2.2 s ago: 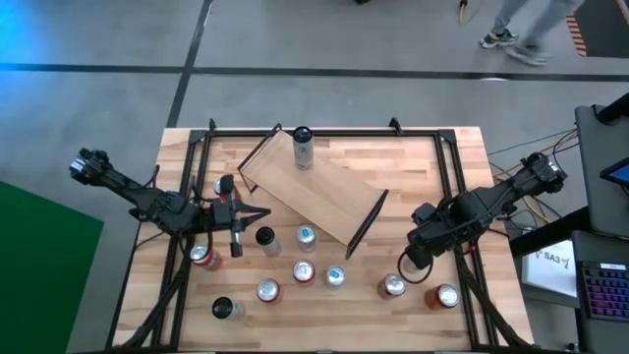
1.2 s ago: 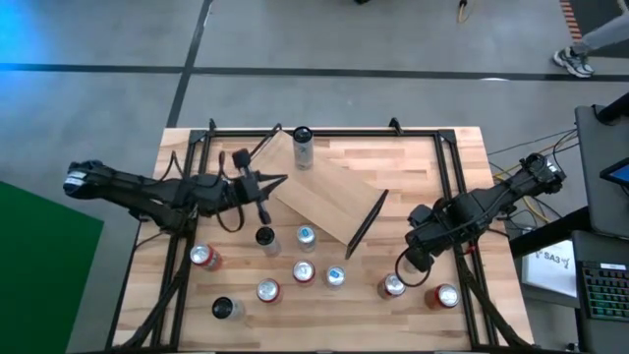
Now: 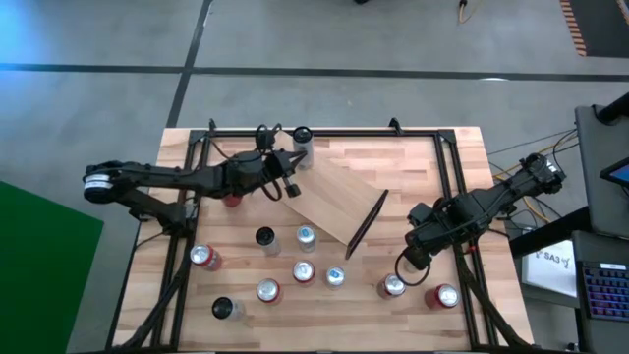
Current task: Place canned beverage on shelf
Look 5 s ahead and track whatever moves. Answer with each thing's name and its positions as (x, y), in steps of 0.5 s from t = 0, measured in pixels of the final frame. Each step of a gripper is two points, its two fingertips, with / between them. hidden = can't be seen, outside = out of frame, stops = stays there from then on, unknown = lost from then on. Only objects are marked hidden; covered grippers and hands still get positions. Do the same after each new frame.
robot's left gripper: (306, 152)/(306, 152) (306, 150)/(306, 150) (305, 151)/(305, 151) (278, 134)/(278, 134) (288, 133)/(288, 133) (292, 138)/(292, 138) (293, 142)/(293, 142) (285, 143)/(285, 143) (289, 179)/(289, 179) (290, 190)/(290, 190) (290, 190)/(290, 190)
robot's right gripper: (427, 245)/(427, 245) (426, 246)/(426, 246) (425, 246)/(425, 246) (424, 244)/(424, 244) (424, 244)/(424, 244) (424, 245)/(424, 244) (423, 244)/(423, 244) (418, 246)/(418, 246) (403, 259)/(403, 259) (426, 260)/(426, 260) (419, 262)/(430, 254)

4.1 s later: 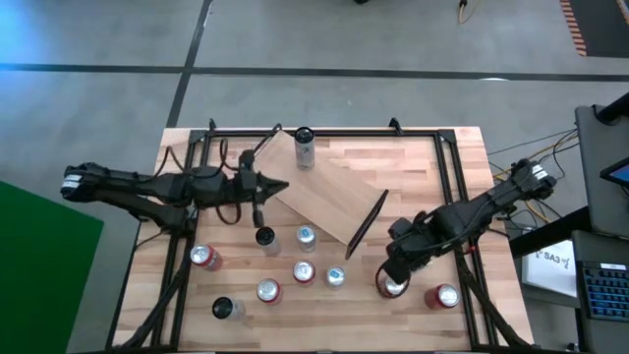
slim blue and silver can: (414, 260) (414, 260) (414, 260) (414, 260) (414, 260) hidden hidden (382, 220) (356, 213) (350, 210) (344, 207)
robot's left gripper: (289, 184)/(289, 184) (290, 190)/(290, 190) (290, 190)/(290, 190) (290, 190)/(290, 190) (290, 189)/(290, 189) (290, 189)/(290, 189) (291, 188)/(291, 188) (291, 189)/(291, 189) (293, 190)/(294, 200) (316, 197)/(316, 214) (330, 197)/(332, 215)
robot's right gripper: (406, 264)/(406, 264) (426, 259)/(426, 259) (417, 262)/(431, 252) (417, 261)/(436, 247) (416, 265)/(434, 252) (419, 263)/(431, 254) (410, 242)/(423, 234) (392, 225)/(402, 215) (363, 217)/(371, 204) (350, 210)/(359, 197) (346, 210)/(354, 197)

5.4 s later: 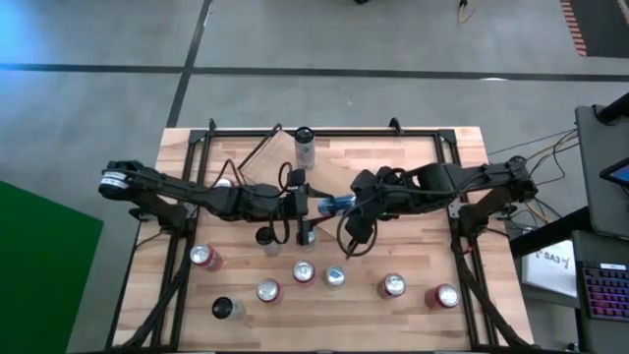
slim blue and silver can: (339, 205) (334, 203) (331, 203) (322, 206) (305, 221) (291, 235) (296, 234) (306, 233) (312, 220) (318, 207) (322, 197)
robot's left gripper: (333, 199)/(334, 216) (332, 196)/(334, 220) (332, 199)/(334, 215) (326, 203)/(327, 219) (299, 228)/(291, 245) (303, 232)/(293, 249) (307, 232)/(298, 248) (315, 230)/(307, 247) (317, 221)/(304, 249) (303, 197)/(300, 223) (281, 175)/(284, 184)
robot's right gripper: (345, 210)/(353, 197) (337, 208)/(345, 195) (335, 210)/(343, 197) (341, 210)/(349, 188) (344, 237)/(340, 208) (314, 242)/(308, 211) (301, 245)/(292, 215) (297, 246)/(288, 223) (299, 242)/(292, 223) (307, 221)/(305, 203) (310, 200)/(314, 184)

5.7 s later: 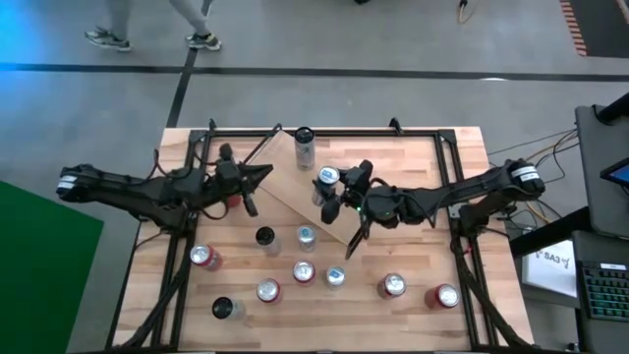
slim blue and silver can: (325, 186) (315, 191) (311, 195) stops
robot's left gripper: (272, 166)/(272, 166) (267, 164)/(267, 164) (265, 164)/(265, 164) (265, 163)/(265, 163) (265, 164)/(265, 164) (265, 164)/(265, 164) (265, 164)/(265, 164) (266, 164)/(266, 164) (276, 182)/(276, 182) (293, 213)/(293, 213) (305, 212)/(305, 212)
robot's right gripper: (314, 179)/(324, 169) (301, 184)/(312, 174) (300, 185)/(311, 176) (299, 190)/(310, 180) (299, 190)/(310, 181) (298, 191)/(311, 181) (298, 191)/(312, 180) (297, 191)/(315, 176) (302, 193)/(318, 175) (320, 197)/(325, 187) (331, 191)/(331, 191)

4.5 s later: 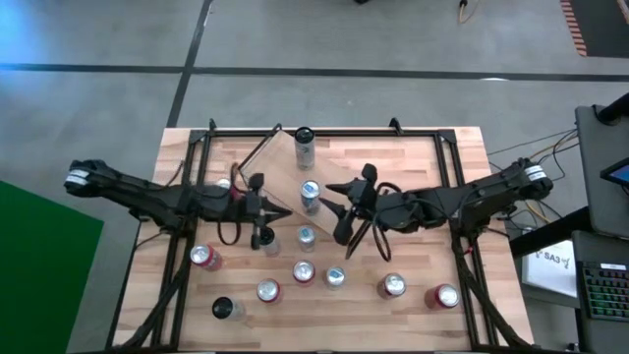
slim blue and silver can: (311, 198) (311, 197) (312, 196) (312, 195) (312, 194) (313, 192) (317, 190) (320, 190) (321, 189) stops
robot's left gripper: (293, 213)/(293, 213) (305, 212)/(305, 212) (307, 205)/(307, 205) (307, 202)/(307, 202) (307, 199)/(307, 199) (305, 197)/(305, 197) (306, 197)/(306, 197) (307, 200)/(307, 200) (316, 205)/(316, 205) (318, 197)/(318, 197) (316, 199)/(316, 199)
robot's right gripper: (320, 197)/(325, 187) (331, 191)/(331, 191) (336, 178)/(336, 178) (319, 180)/(319, 180) (318, 183)/(318, 183) (323, 182)/(323, 182) (327, 182)/(327, 182) (335, 175)/(335, 175) (342, 177)/(342, 177) (341, 181)/(341, 181) (326, 196)/(326, 196)

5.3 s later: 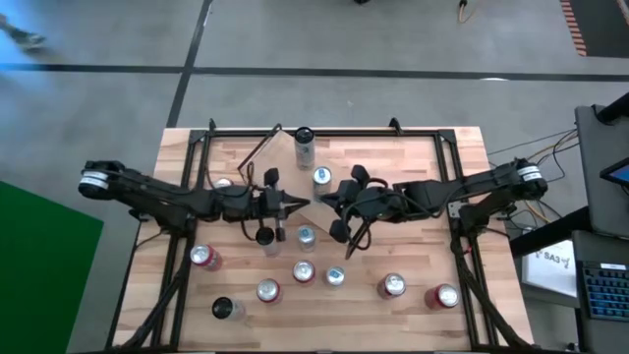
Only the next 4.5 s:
robot's left gripper: (309, 202)/(309, 202) (295, 199)/(295, 199) (292, 198)/(292, 198) (292, 198)/(292, 198) (292, 199)/(292, 199) (292, 199)/(292, 199) (296, 202)/(296, 202) (315, 197)/(315, 197) (323, 199)/(323, 199) (317, 196)/(317, 196)
robot's right gripper: (321, 198)/(321, 198) (316, 184)/(316, 184) (322, 173)/(322, 173) (321, 170)/(321, 170) (326, 167)/(326, 167) (326, 167)/(326, 167) (325, 168)/(325, 168) (329, 171)/(329, 171) (331, 171)/(331, 171) (339, 159)/(339, 159)

